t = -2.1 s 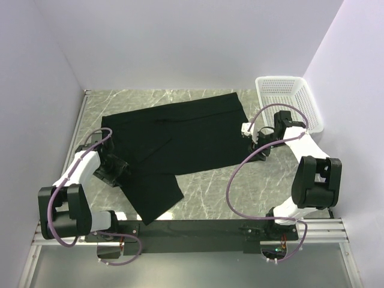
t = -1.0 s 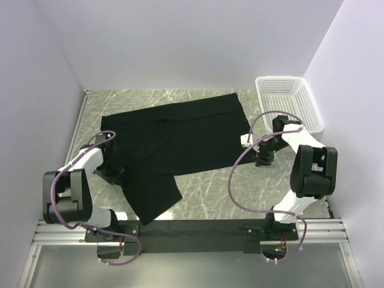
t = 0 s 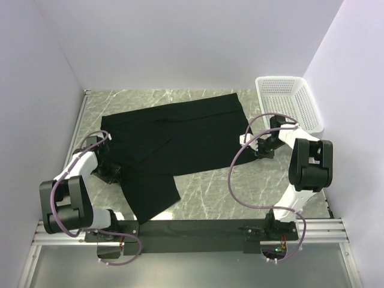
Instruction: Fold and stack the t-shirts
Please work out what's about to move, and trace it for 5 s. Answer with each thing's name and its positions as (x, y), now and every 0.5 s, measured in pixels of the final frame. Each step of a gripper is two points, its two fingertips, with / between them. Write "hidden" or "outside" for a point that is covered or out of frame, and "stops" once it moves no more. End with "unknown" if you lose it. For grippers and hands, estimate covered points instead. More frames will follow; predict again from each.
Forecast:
black t-shirt: (173, 147) (171, 146) (168, 143) (166, 139) (167, 135) (167, 132) stops
robot's left gripper: (120, 181)/(120, 181) (117, 179)/(117, 179) (112, 175)/(112, 175) (109, 164)/(109, 164) (108, 149)/(108, 149) (107, 144)/(107, 144) (107, 142)/(107, 142) (107, 140)/(107, 140) (107, 138)/(107, 138) (107, 137)/(107, 137) (100, 131)/(105, 120)
robot's right gripper: (259, 158)/(259, 158) (259, 149)/(259, 149) (257, 134)/(257, 134) (255, 132)/(255, 132) (252, 126)/(252, 126) (246, 120)/(246, 120) (247, 118)/(247, 118) (245, 119)/(245, 119) (243, 116)/(243, 116) (243, 115)/(243, 115) (240, 114)/(246, 110)

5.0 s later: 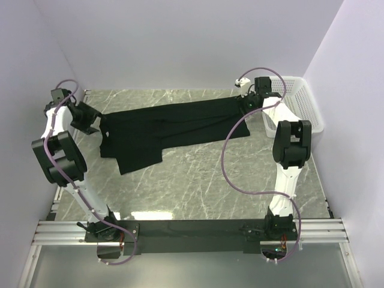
robot's left gripper: (99, 130)/(105, 118) (109, 160)/(117, 147) (122, 176)/(129, 165) (120, 176)/(122, 174) (120, 148)/(120, 148) (120, 115)/(120, 115) (120, 107)/(120, 107) (118, 100)/(118, 100) (117, 96)/(118, 93) (112, 97)/(118, 89) (151, 110)/(156, 105)
robot's right gripper: (239, 114)/(246, 109) (233, 123)/(238, 118) (231, 134)/(235, 130) (231, 133)/(236, 128) (233, 132)/(237, 128) (233, 133)/(238, 129) stops

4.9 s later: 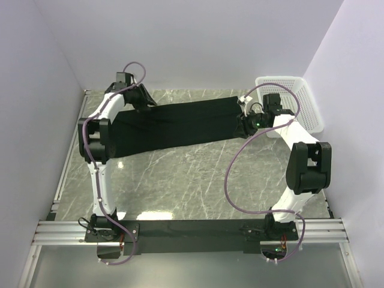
robot's left gripper: (151, 109)/(156, 104) (146, 120)/(152, 117) (140, 128)/(145, 126) (141, 112)/(148, 108) (143, 124)/(149, 120) (146, 120)/(146, 120) (145, 115)/(145, 115) (144, 105)/(144, 105) (150, 104)/(150, 104) (147, 105)/(150, 102) (121, 109)/(132, 101)

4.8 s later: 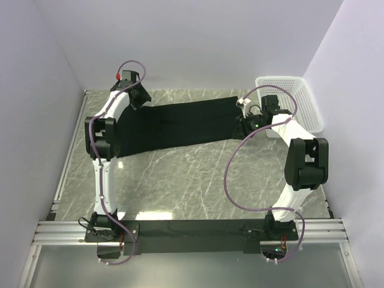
robot's left gripper: (142, 106)/(150, 100) (96, 128)/(106, 118) (104, 148)/(112, 141) (100, 145)/(109, 140) (104, 148)/(111, 144) (102, 147)/(108, 143) (104, 149)/(109, 147) (107, 149)/(107, 149) stops
robot's right gripper: (233, 137)/(236, 134) (234, 133)/(238, 130) (236, 133)/(241, 130) (237, 133)/(241, 130) (237, 133)/(242, 131) (237, 133)/(242, 131) (237, 133)/(242, 131) (240, 126)/(246, 124) (242, 125)/(248, 124) (242, 130)/(248, 128) (242, 131)/(247, 130)

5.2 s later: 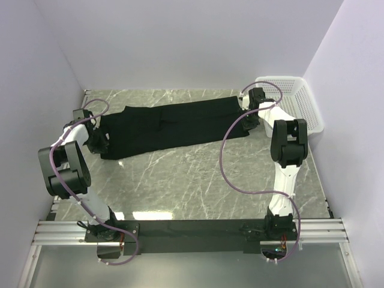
black t-shirt: (170, 126) (169, 127) (171, 131) (171, 134) (170, 135) (170, 134) (170, 135) (170, 139) stops
robot's left gripper: (106, 152)/(106, 152) (103, 151)/(103, 151) (99, 154)/(99, 154) (106, 166)/(106, 166) (106, 167)/(106, 167) (103, 165)/(103, 165) (98, 161)/(98, 161) (102, 170)/(102, 170) (101, 170)/(101, 170) (97, 165)/(97, 165) (97, 175)/(104, 169)
robot's right gripper: (243, 131)/(245, 131) (245, 126)/(245, 126) (249, 135)/(249, 135) (248, 135)/(252, 134) (248, 135)/(251, 134) (249, 136)/(249, 136) (252, 134)/(252, 134) (253, 144)/(253, 144) stops

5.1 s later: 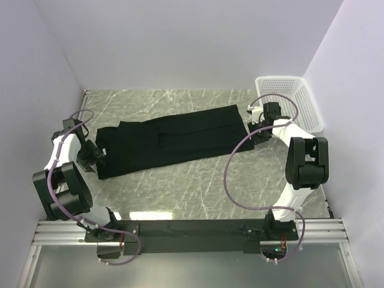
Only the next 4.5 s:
robot's left gripper: (95, 171)/(103, 164) (102, 168)/(108, 164) (105, 169)/(106, 169) (100, 167)/(100, 167) (98, 166)/(98, 166) (96, 169)/(102, 165) (104, 172)/(108, 170) (105, 170)/(105, 170) (104, 171)/(104, 171) (103, 175)/(103, 175)
robot's right gripper: (252, 144)/(255, 143) (249, 140)/(252, 139) (249, 141)/(251, 140) (247, 140)/(251, 139) (245, 141)/(248, 141) (246, 141)/(247, 141) (246, 141)/(246, 141) (247, 141)/(247, 141) (249, 141)/(249, 141) (250, 142)/(250, 142)

